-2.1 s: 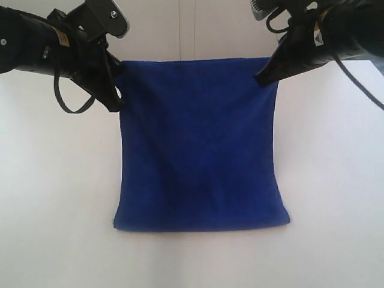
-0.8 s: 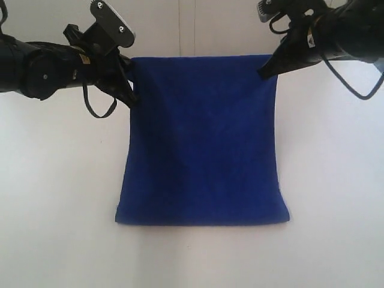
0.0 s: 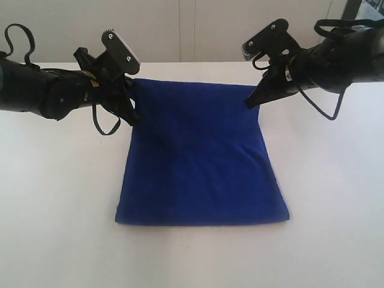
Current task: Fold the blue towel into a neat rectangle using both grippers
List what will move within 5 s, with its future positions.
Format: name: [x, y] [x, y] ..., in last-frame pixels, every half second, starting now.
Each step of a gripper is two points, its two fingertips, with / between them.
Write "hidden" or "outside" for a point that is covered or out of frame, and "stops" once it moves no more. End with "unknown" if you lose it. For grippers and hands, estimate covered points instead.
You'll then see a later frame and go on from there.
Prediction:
blue towel: [200, 157] [200, 160] [200, 163] [200, 166] stops
robot's left gripper: [135, 84]/[137, 86] [146, 89]/[148, 91] [141, 85]/[153, 97] [133, 86]/[151, 104] [117, 94]/[119, 95] [133, 129]/[135, 129] [134, 136]/[151, 143] [139, 147]/[143, 148] [139, 137]/[141, 138] [133, 141]/[147, 149] [134, 147]/[145, 154]
robot's right gripper: [267, 84]/[267, 84] [261, 86]/[261, 86] [255, 89]/[263, 84] [257, 95]/[273, 85] [285, 85]/[286, 85] [259, 110]/[259, 110] [259, 111]/[259, 111] stops

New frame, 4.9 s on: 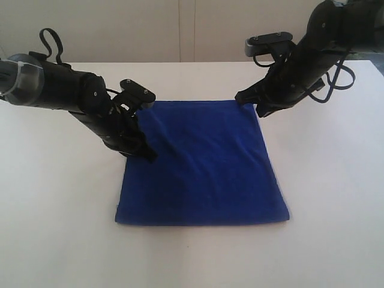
blue towel: [200, 166] [200, 166] [199, 167] [199, 168] [196, 169] [194, 170] [192, 171] stops
robot's left gripper: [134, 147]/[145, 154] [138, 150]/[141, 151] [136, 150]/[139, 151] [135, 152]/[138, 153] [128, 151]/[141, 159] [122, 156]/[135, 165] [116, 163]/[123, 169] [103, 148]/[123, 169] [124, 109]/[142, 123] [136, 135]/[139, 138] [133, 132]/[136, 135]
robot's right gripper: [259, 113]/[259, 113] [259, 113]/[260, 113] [259, 114]/[260, 114] [260, 115]/[260, 115] [242, 113]/[242, 113] [233, 134]/[233, 134] [233, 137]/[233, 137] [233, 133]/[233, 133] [234, 113]/[234, 113] [237, 120]/[237, 120] [238, 121]/[238, 121]

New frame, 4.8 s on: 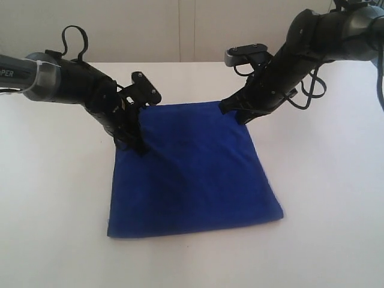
blue towel: [191, 172] [191, 172] [191, 172] [191, 172] [187, 171] [180, 171] stops
robot's left gripper: [134, 133]/[137, 136] [118, 111]/[122, 114] [122, 160]/[123, 161] [116, 215]/[118, 216] [105, 225]/[107, 226] [94, 214]/[95, 216] [105, 213]/[106, 214] [103, 228]/[105, 229] [94, 220]/[95, 222] [87, 202]/[87, 204] [100, 217]/[100, 220]
robot's right gripper: [238, 122]/[238, 122] [240, 110]/[240, 110] [252, 160]/[252, 160] [247, 195]/[247, 195] [246, 182]/[246, 182] [246, 178]/[246, 178] [241, 207]/[241, 207] [248, 231]/[248, 231] [249, 214]/[249, 214] [253, 210]/[253, 209] [250, 230]/[253, 210]

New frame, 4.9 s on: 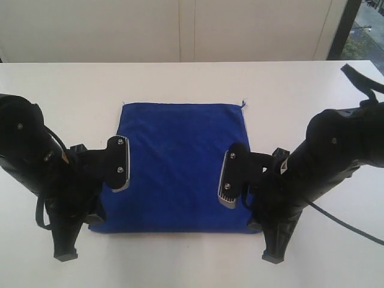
blue towel: [180, 171] [180, 171] [180, 171] [180, 171] [180, 171] [187, 174] [182, 174] [181, 169] [183, 158] [182, 149] [182, 142]
robot's left gripper: [99, 219]/[99, 222] [103, 214]/[103, 216] [101, 203]/[102, 228] [102, 218]/[103, 242] [103, 221]/[103, 243] [104, 226]/[104, 231] [86, 241]/[86, 246] [94, 208]/[94, 213] [106, 167]/[107, 171] [108, 121]/[110, 125] [118, 118]/[120, 122]
robot's right gripper: [251, 230]/[254, 212] [250, 235]/[253, 208] [257, 238]/[257, 208] [256, 236]/[257, 206] [256, 237]/[256, 220] [263, 235]/[263, 230] [270, 235]/[270, 230] [268, 205]/[268, 204] [266, 169]/[266, 168] [255, 124]/[256, 123] [251, 100]/[252, 99]

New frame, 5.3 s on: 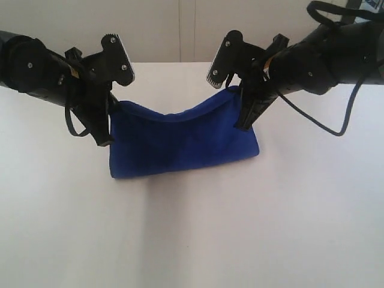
robot's left gripper: [118, 106]/[119, 110] [116, 108]/[118, 111] [113, 103]/[121, 116] [111, 102]/[122, 121] [106, 126]/[109, 130] [74, 115]/[76, 115] [103, 130]/[105, 130] [120, 123]/[122, 122] [119, 121]/[120, 121] [82, 113]/[83, 113] [78, 135]/[80, 134]
robot's right gripper: [242, 93]/[242, 92] [237, 88]/[238, 87] [234, 90]/[238, 82] [232, 93]/[240, 78] [263, 101]/[267, 97] [280, 116]/[280, 116] [267, 139]/[267, 139] [254, 154]/[254, 154] [257, 154]/[257, 154] [236, 105]/[243, 104] [230, 109]/[242, 107]

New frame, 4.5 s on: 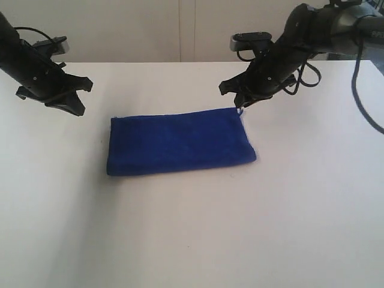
robot's left gripper: [82, 113]/[83, 113] [78, 135]/[80, 134] [77, 137]/[79, 137] [77, 137]/[79, 137] [77, 137]/[79, 137] [77, 137]/[79, 137] [77, 137]/[79, 136] [75, 129]/[77, 128] [74, 134]/[76, 133] [74, 142]/[76, 141] [74, 141]/[76, 141]
robot's right gripper: [236, 105]/[243, 104] [230, 109]/[242, 107] [228, 110]/[236, 109] [231, 108]/[232, 108] [234, 99]/[235, 99] [236, 112]/[236, 112] [236, 113]/[236, 113] [236, 106]/[245, 105] [260, 127]/[260, 127] [254, 155]/[254, 155] [245, 162]/[245, 162]

